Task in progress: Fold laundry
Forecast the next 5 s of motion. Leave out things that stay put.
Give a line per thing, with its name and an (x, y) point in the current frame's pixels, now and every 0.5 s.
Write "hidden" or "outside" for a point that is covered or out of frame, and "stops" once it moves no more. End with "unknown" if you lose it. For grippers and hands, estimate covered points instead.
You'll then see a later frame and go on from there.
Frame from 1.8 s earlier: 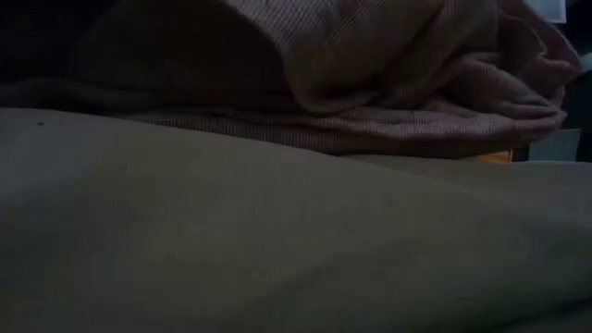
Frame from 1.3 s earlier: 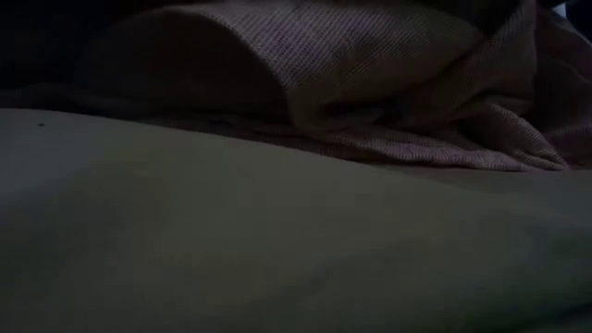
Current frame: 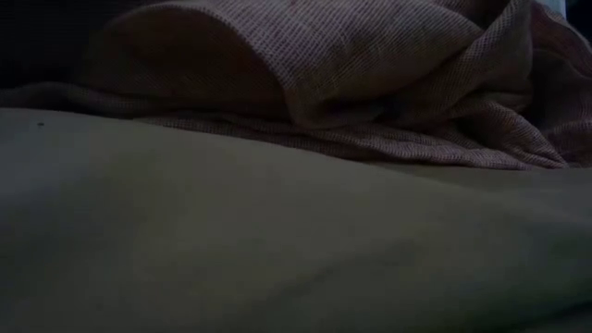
pink woven cloth: (318, 71) (318, 71) (318, 71) (318, 71) (318, 71) (318, 71) (318, 71) (318, 71) (318, 71) (318, 71) (329, 82)

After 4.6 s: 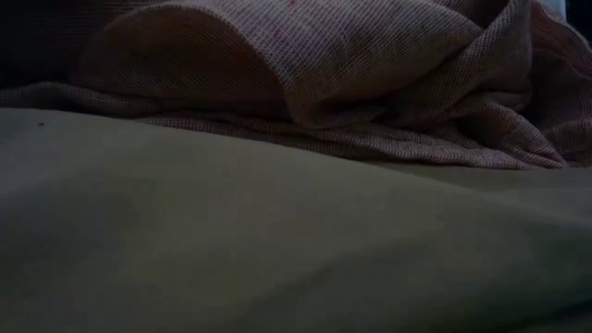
pink woven cloth: (318, 71) (331, 85) (331, 82) (323, 75) stops

